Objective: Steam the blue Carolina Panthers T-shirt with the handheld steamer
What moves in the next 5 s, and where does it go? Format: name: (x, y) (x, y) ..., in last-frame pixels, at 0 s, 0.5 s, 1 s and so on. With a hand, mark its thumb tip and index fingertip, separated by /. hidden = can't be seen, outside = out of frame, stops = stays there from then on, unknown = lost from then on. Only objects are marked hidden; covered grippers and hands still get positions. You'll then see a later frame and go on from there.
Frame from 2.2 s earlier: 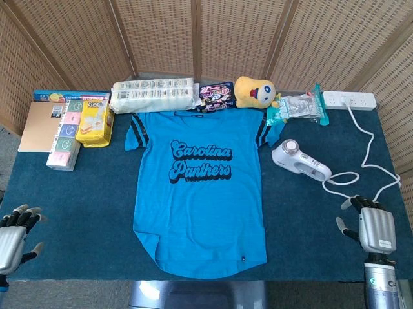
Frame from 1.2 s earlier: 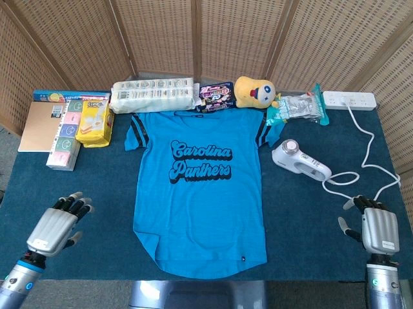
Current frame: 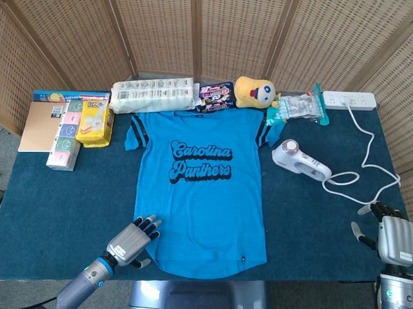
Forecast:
left hand: (150, 260)/(159, 234) (152, 260)/(161, 236) (154, 258)/(164, 236) (153, 259)/(164, 237) (145, 263)/(158, 240) (139, 261)/(150, 238) (133, 259)/(144, 235) (127, 262)/(138, 237) (126, 262)/(137, 239) (130, 261)/(143, 238) (132, 260)/(145, 238)
right hand: (353, 223)/(359, 213) (357, 223)/(363, 214) (360, 223)/(367, 215) (363, 224)/(370, 215) (364, 224)/(371, 216) (365, 224)/(372, 216) (366, 224)/(373, 217) (364, 226)/(371, 218) (364, 228)/(372, 221) (367, 229)/(375, 222) (370, 230)/(378, 224)

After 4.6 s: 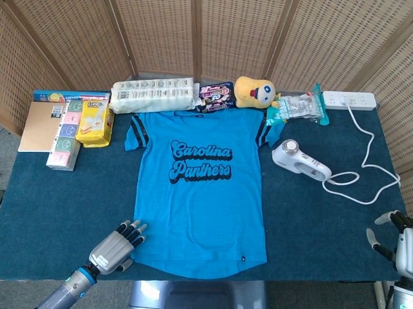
left hand: (132, 261)/(145, 238) (132, 260)/(146, 238) (133, 263)/(147, 241) (133, 261)/(147, 238) (136, 254)/(148, 238) (142, 245)/(150, 236) (148, 238)/(156, 230) (148, 239)/(154, 233) (145, 242)/(153, 235) (145, 244)/(152, 237) (142, 244)/(150, 236)
right hand: (368, 229)/(376, 223) (371, 230)/(378, 224) (372, 230)/(380, 224) (373, 230)/(381, 224) (376, 230)/(384, 224) (378, 230)/(386, 225) (378, 228)/(386, 223) (375, 227)/(383, 222) (373, 226)/(381, 221) (368, 223)/(376, 217) (344, 208)/(351, 198)

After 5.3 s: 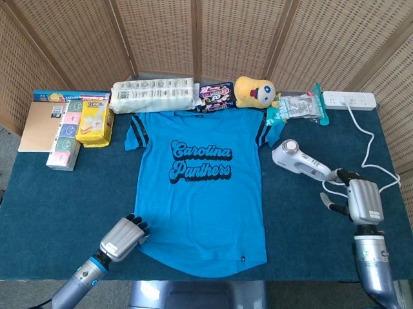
white handheld steamer: (300, 162) (300, 162) (300, 162) (300, 161) (301, 160) (303, 159) (303, 159) (298, 158) (296, 157) (287, 160) (266, 176)
left hand: (141, 243)/(149, 234) (144, 240)/(152, 231) (147, 238)/(155, 230) (148, 237)/(157, 229) (150, 237)/(158, 229) (152, 237)/(159, 229) (151, 237)/(158, 229) stops
right hand: (322, 194)/(327, 178) (305, 182)/(309, 152) (300, 175)/(303, 145) (303, 173)/(305, 144) (307, 172)/(310, 142) (310, 170)/(312, 142) (306, 168)/(308, 143) (302, 166)/(303, 145) (300, 163)/(303, 144) (293, 166)/(295, 146) (275, 183)/(274, 161)

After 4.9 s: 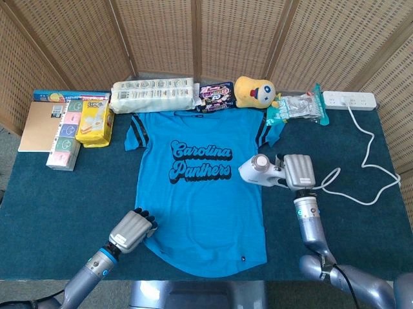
white handheld steamer: (269, 174) (253, 187) (239, 194) (228, 201) (232, 196) (242, 185) (253, 173) (249, 174) (237, 185) (231, 200) (232, 210)
right hand: (279, 181)/(277, 158) (261, 193)/(258, 171) (247, 200)/(241, 180) (236, 208)/(229, 188) (240, 203)/(234, 183) (250, 192)/(245, 172) (260, 180)/(257, 161) (256, 181)/(253, 163) (246, 191)/(240, 172) (240, 205)/(232, 187) (242, 214)/(234, 195)

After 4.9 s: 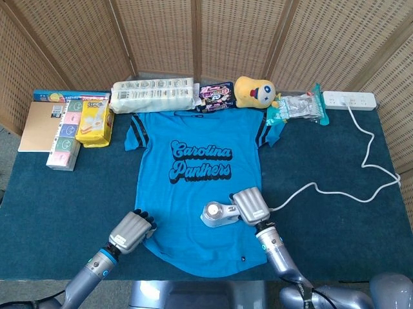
white handheld steamer: (230, 212) (242, 198) (237, 195) (226, 198) (232, 196) (244, 192) (231, 195) (231, 196) (246, 191) (268, 179) (289, 162)
right hand: (239, 217)/(231, 198) (250, 204)/(245, 185) (246, 201)/(240, 182) (234, 203)/(228, 184) (241, 201)/(234, 183) (253, 198)/(247, 179) (240, 201)/(233, 182) (240, 202)/(233, 183) (254, 197)/(248, 178) (274, 182)/(271, 163) (294, 165)/(296, 146)

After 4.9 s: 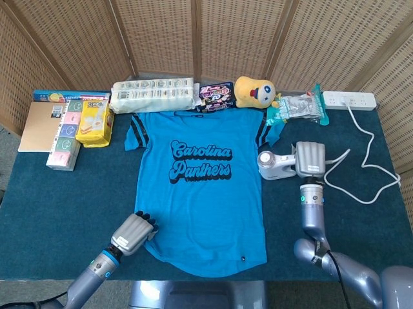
white handheld steamer: (287, 164) (297, 154) (300, 154) (299, 157) (297, 158) (296, 161) (296, 163) (295, 163) (296, 162) (298, 163) (299, 164)
left hand: (149, 239)/(157, 231) (148, 238)/(156, 230) (146, 237)/(154, 229) (145, 237)/(153, 229) (145, 238)/(153, 229) (145, 239)/(154, 230) (143, 241)/(156, 225) (139, 240)/(157, 217) (136, 238)/(157, 212) (133, 237)/(154, 211) (131, 236)/(153, 210)
right hand: (292, 167)/(293, 147) (302, 158)/(306, 138) (305, 158)/(310, 139) (303, 161)/(309, 139) (301, 165)/(307, 134) (300, 168)/(305, 131) (300, 171)/(305, 131) (301, 170)/(306, 129) (302, 168)/(308, 126) (306, 170)/(312, 128) (308, 172)/(313, 132)

